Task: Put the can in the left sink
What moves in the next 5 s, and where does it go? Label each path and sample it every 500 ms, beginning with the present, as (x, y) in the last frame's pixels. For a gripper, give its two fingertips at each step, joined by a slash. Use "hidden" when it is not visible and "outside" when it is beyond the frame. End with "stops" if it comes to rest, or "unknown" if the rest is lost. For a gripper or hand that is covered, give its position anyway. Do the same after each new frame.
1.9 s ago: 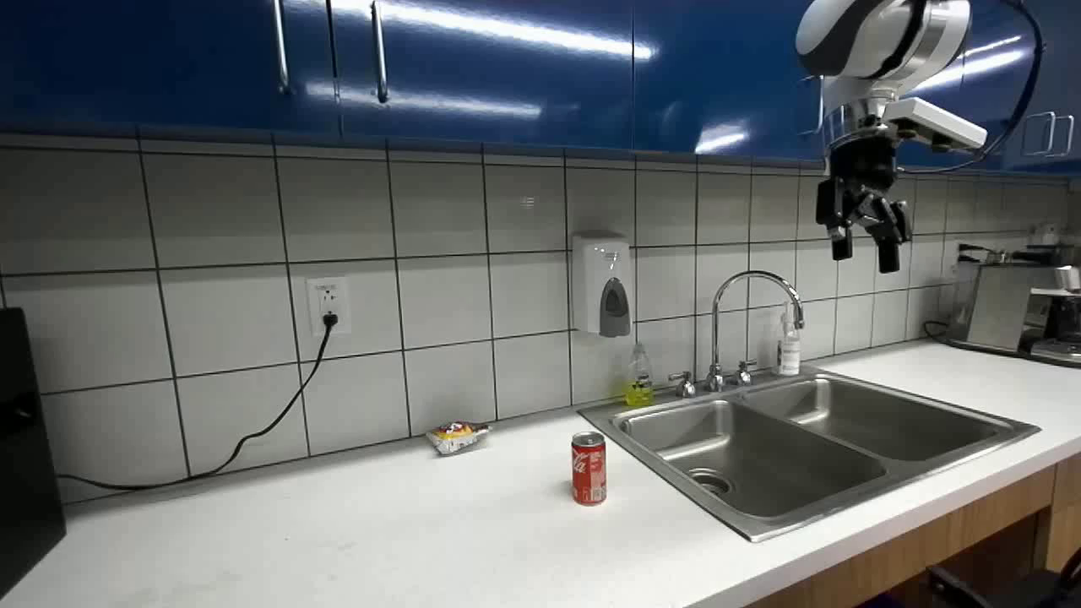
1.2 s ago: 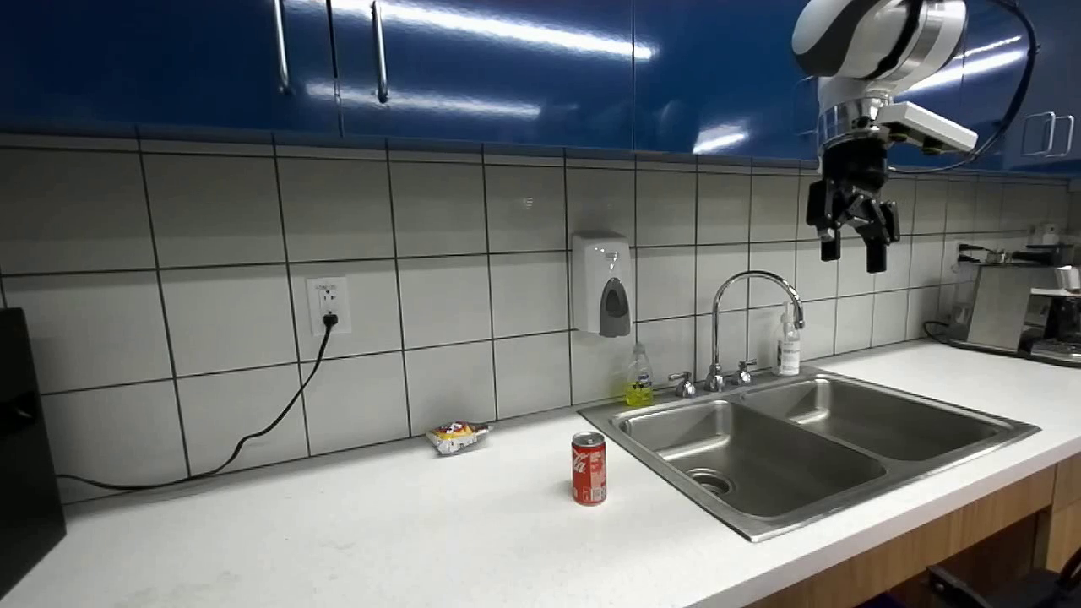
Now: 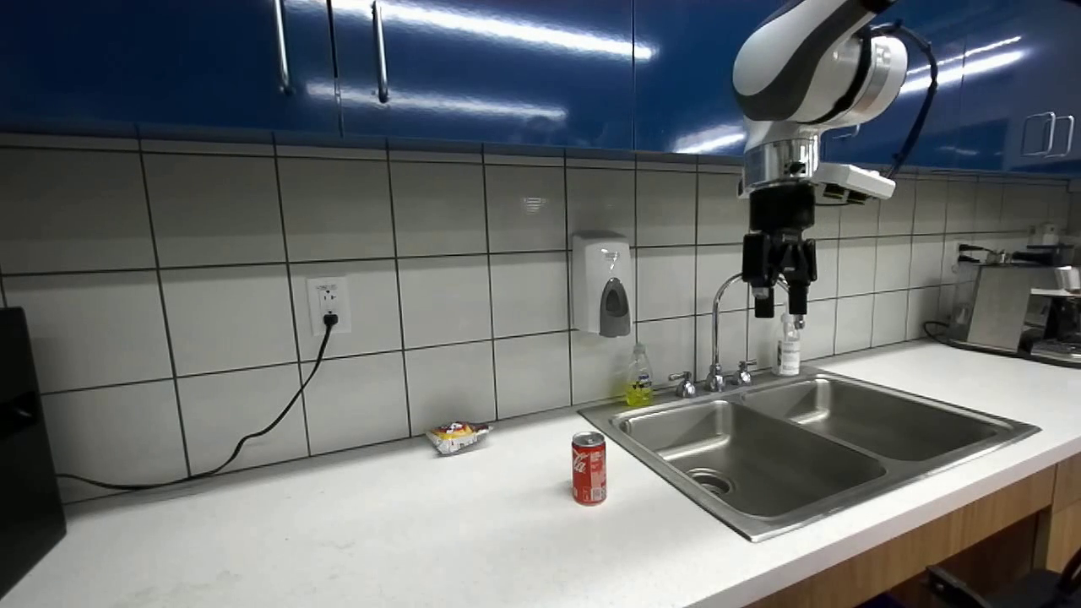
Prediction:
gripper: (795, 313)/(768, 317) (765, 343)/(743, 353) (737, 394)/(715, 408) (721, 429)/(698, 447) (683, 443)/(662, 462) (652, 447)/(631, 467) (633, 447)/(612, 466) (621, 448)/(600, 466) (612, 452)/(591, 471) (603, 448)/(582, 468) (599, 445)/(578, 465)

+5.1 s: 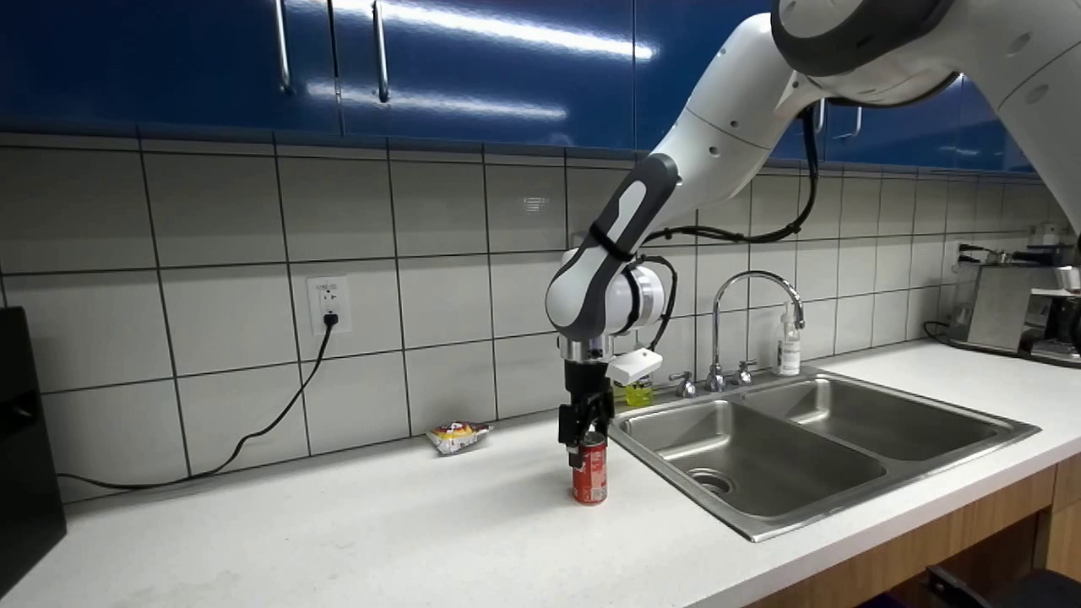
red soda can: (588, 468) (589, 467) (589, 463) (588, 439) (616, 423) (660, 407) (692, 416) (721, 432) (750, 448) (757, 470) (762, 488)
gripper: (599, 445)/(578, 465) (596, 453)/(582, 467) (596, 451)/(582, 464) (594, 428)/(579, 440) (620, 413)/(604, 423) (668, 397)/(651, 406) (710, 392)/(690, 399) (734, 412)/(712, 418) (761, 440)/(736, 444) (769, 462)/(743, 465) (777, 488)/(751, 491)

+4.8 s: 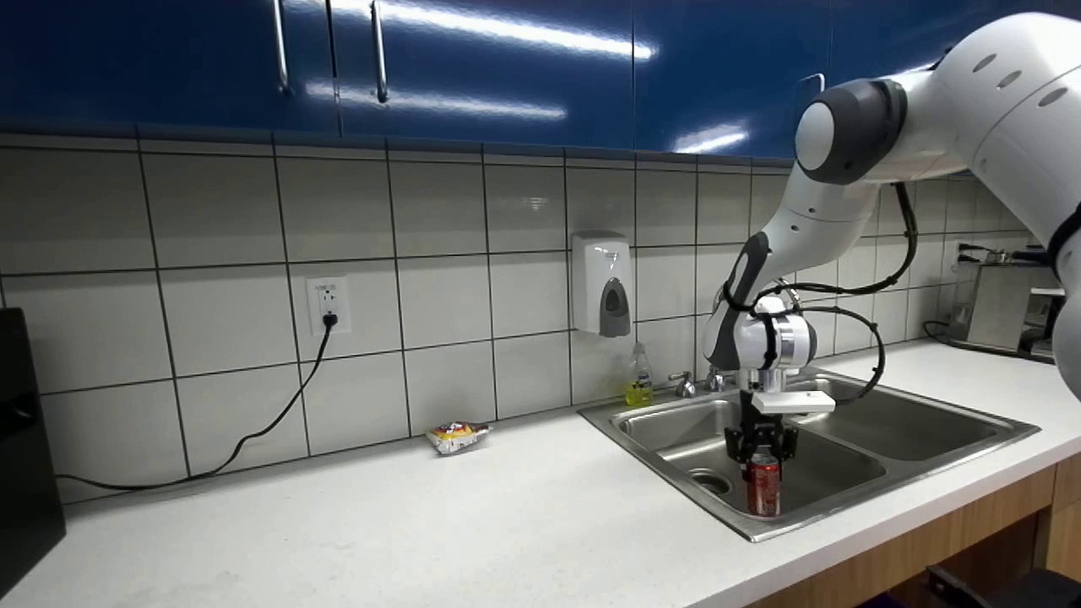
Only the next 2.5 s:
gripper: (775, 479)/(750, 481) (773, 486)/(748, 489) (774, 478)/(736, 482) (762, 432)/(725, 435) (769, 410)/(735, 413) (794, 407)/(760, 411)

